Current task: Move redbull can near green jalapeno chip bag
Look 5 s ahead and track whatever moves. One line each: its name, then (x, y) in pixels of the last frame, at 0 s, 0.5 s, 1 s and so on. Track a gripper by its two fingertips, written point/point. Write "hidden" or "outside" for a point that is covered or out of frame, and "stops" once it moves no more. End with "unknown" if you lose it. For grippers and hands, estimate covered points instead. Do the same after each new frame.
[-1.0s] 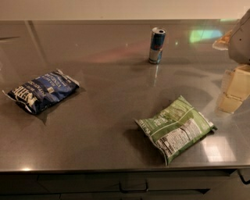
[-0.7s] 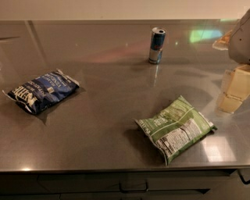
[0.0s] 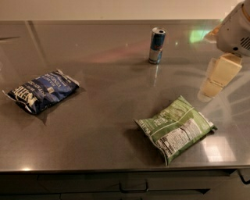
robot gripper with yellow fingers: (203, 98)/(205, 38) (188, 79)/(196, 29) (176, 65)/(186, 27) (166, 56)/(176, 29) (155, 46)/(166, 30) (152, 46)/(162, 30) (149, 46)/(157, 30) (146, 45)/(154, 30) (146, 44)/(154, 30) (150, 41)/(153, 32) (152, 41)/(154, 33)

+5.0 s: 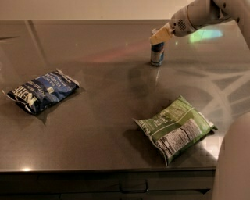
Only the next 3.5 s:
blue and silver Red Bull can: (158, 48) (161, 51) (162, 59) (162, 68) (162, 77) (161, 81) (161, 84) (162, 86)
robot gripper with yellow fingers: (152, 41)/(154, 33) (155, 45)/(157, 36) (157, 52)/(159, 41) (158, 62)/(159, 49) (159, 71)/(160, 57) (158, 76)/(159, 61) (161, 84)/(161, 61) (166, 93)/(164, 57)

